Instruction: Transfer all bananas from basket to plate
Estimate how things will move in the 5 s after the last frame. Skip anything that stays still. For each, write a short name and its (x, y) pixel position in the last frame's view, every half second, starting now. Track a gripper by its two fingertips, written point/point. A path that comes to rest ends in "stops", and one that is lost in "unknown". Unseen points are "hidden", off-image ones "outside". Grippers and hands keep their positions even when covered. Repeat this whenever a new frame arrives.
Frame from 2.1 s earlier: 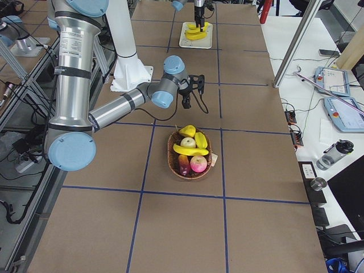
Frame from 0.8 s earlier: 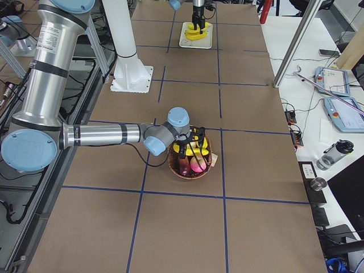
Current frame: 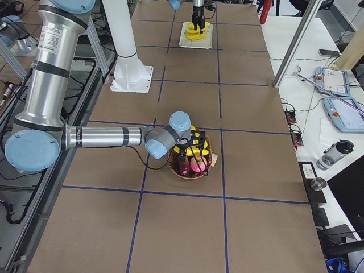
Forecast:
yellow banana: (191, 151) (191, 151) (191, 151) (192, 151) (195, 147) (199, 144) (206, 128) (219, 96) (216, 79) (207, 66) (198, 54)
robot's left gripper: (195, 32)/(200, 35) (195, 32)/(200, 35) (195, 32)/(200, 35) (195, 31)/(200, 35) (195, 31)/(200, 35) (195, 31)/(200, 35) (194, 32)/(199, 36) (194, 35)/(199, 38) (194, 36)/(199, 36) (195, 43)/(201, 41) (197, 51)/(203, 49)
robot's right gripper: (186, 143)/(184, 159) (184, 142)/(182, 157) (183, 143)/(181, 159) (182, 147)/(180, 159) (181, 144)/(180, 153) (184, 143)/(183, 149) (192, 132)/(192, 138) (208, 95)/(208, 102) (202, 67)/(202, 73) (190, 56)/(190, 62) (186, 54)/(187, 60)

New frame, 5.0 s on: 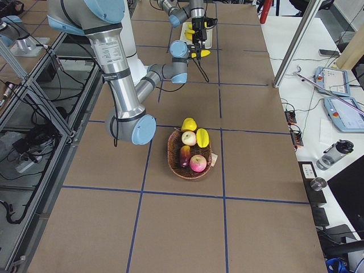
yellow banana: (198, 53) (198, 53) (197, 53) (200, 51) (203, 47) (202, 43) (201, 39) (200, 39) stops
robot's left gripper: (196, 52)/(202, 50) (194, 57)/(199, 55) (196, 58)/(198, 58) (197, 57)/(199, 57) (204, 48)/(206, 48) (201, 40)/(203, 41) (201, 40)/(202, 42) (201, 38)/(203, 41) (199, 27)/(201, 32) (202, 10)/(202, 16) outside/(201, 0)
robot's right gripper: (186, 54)/(187, 59) (186, 54)/(186, 59) (186, 52)/(186, 59) (185, 47)/(186, 62) (194, 48)/(193, 63) (209, 63)/(209, 78) (213, 92)/(217, 108) (216, 112)/(221, 128) (217, 139)/(222, 157) (210, 157)/(214, 175) (206, 159)/(208, 178)

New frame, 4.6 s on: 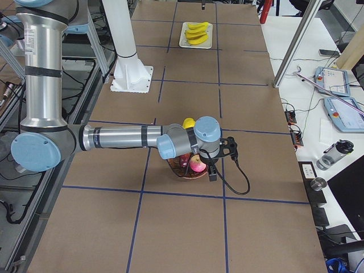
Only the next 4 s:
robot's left gripper: (202, 6)/(202, 11) outside outside/(197, 0) stops
robot's right gripper: (208, 158)/(212, 177) (205, 158)/(207, 178) (204, 161)/(203, 181) (200, 171)/(199, 192) (194, 180)/(193, 201) stops

